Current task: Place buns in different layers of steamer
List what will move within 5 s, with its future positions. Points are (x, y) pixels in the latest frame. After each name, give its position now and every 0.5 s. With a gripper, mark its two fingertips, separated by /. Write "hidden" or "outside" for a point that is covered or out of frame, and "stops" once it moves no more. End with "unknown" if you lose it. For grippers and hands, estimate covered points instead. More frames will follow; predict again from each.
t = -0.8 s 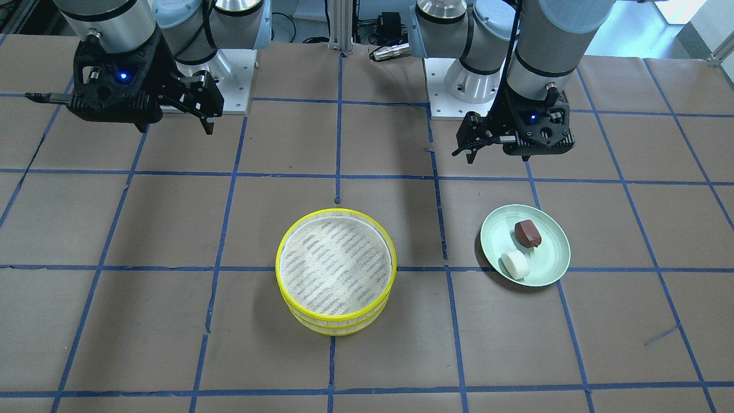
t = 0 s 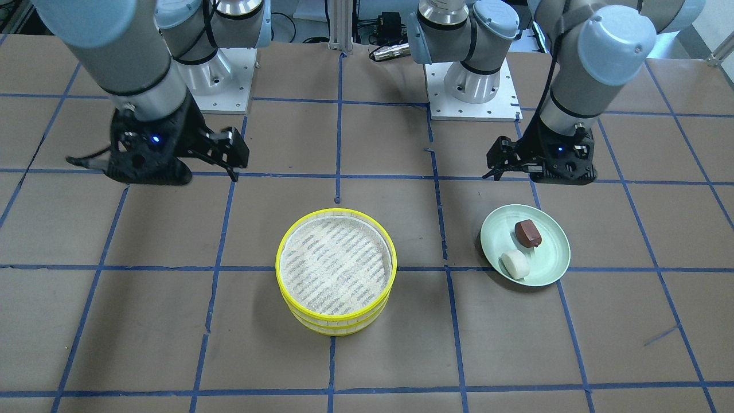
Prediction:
yellow-rimmed steamer layer: (336, 267) (336, 267) (336, 267) (332, 256) (321, 219) (260, 225) (201, 233) (214, 235) (267, 246) (321, 256) (343, 263)
white bun: (515, 265) (515, 265) (515, 265) (517, 267) (525, 272) (435, 273) (346, 275) (350, 285) hidden hidden hidden
robot's left gripper: (541, 179)/(494, 177) (554, 238)/(512, 234) (538, 258)/(499, 254) (524, 262)/(501, 259) (524, 267)/(520, 267) (456, 251)/(452, 251) (346, 266)/(342, 266) (355, 270)/(321, 270) (448, 268)/(403, 263) (539, 244)/(498, 236) (554, 236)/(519, 228)
robot's right gripper: (233, 177)/(178, 174) (288, 258)/(240, 256) (297, 266)/(261, 264) (281, 257)/(276, 256) (257, 218)/(253, 218) (161, 223)/(156, 224) (138, 238)/(133, 239) (140, 237)/(134, 238) (188, 235)/(183, 235) (269, 247)/(264, 247) (286, 257)/(282, 257)

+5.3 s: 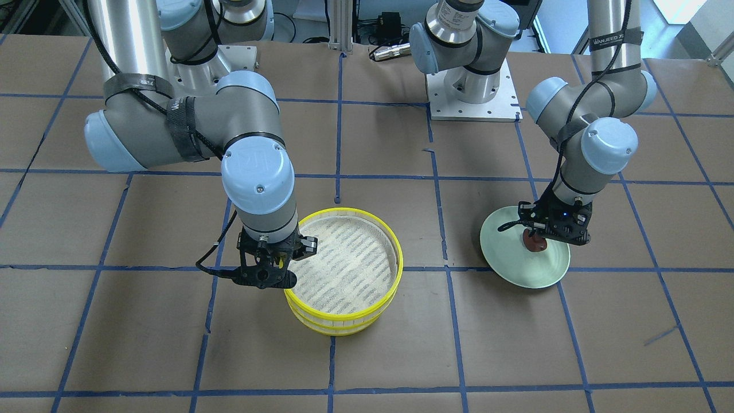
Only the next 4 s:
brown bun: (534, 240) (511, 237) (484, 234) (428, 233) (387, 248) (362, 261) (354, 267) (345, 272) (341, 275)
robot's left gripper: (544, 236)/(528, 233) (537, 241)/(534, 241) (485, 226)/(481, 226) (426, 221)/(422, 221) (371, 246)/(368, 247) (371, 245)/(344, 247) (419, 247)/(371, 245) (513, 199)/(462, 191) (535, 162)/(482, 155)
robot's right gripper: (283, 259)/(279, 259) (280, 260)/(276, 260) (281, 259)/(277, 259) (283, 256)/(279, 255) (284, 254)/(269, 253) (228, 205)/(173, 206) (212, 149)/(154, 151) (211, 142)/(152, 143) (206, 139)/(145, 140)

